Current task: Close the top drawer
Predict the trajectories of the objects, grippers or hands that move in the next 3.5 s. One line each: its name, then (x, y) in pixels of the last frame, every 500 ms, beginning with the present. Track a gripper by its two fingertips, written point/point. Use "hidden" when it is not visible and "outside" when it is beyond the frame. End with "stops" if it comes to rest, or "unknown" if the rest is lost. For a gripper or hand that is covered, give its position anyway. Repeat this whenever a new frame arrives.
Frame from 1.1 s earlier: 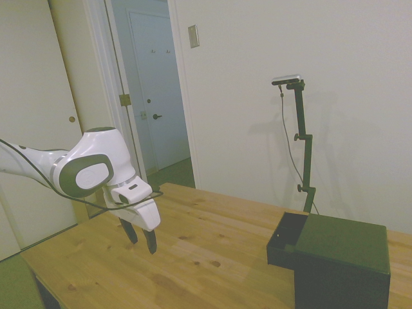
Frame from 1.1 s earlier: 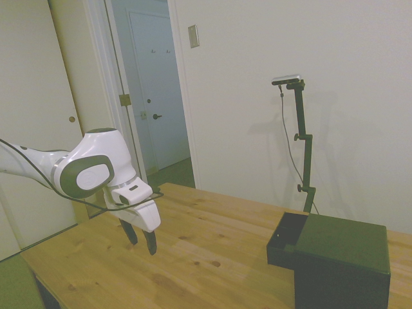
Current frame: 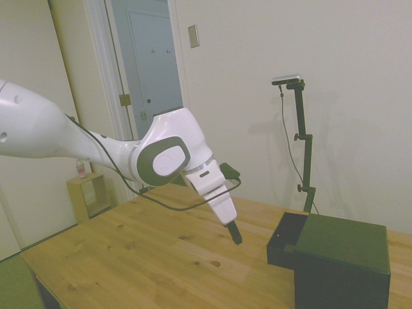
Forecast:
black top drawer: (290, 241) (290, 241) (290, 241) (292, 242) (295, 243) (305, 245) (310, 246) (311, 247)
gripper: (239, 240)/(228, 225) (254, 242)/(247, 225) (255, 241)/(251, 229) (263, 243)/(262, 239) (273, 243)/(273, 243) (284, 250)/(284, 250) (289, 253)/(289, 253) (280, 248)/(280, 248)

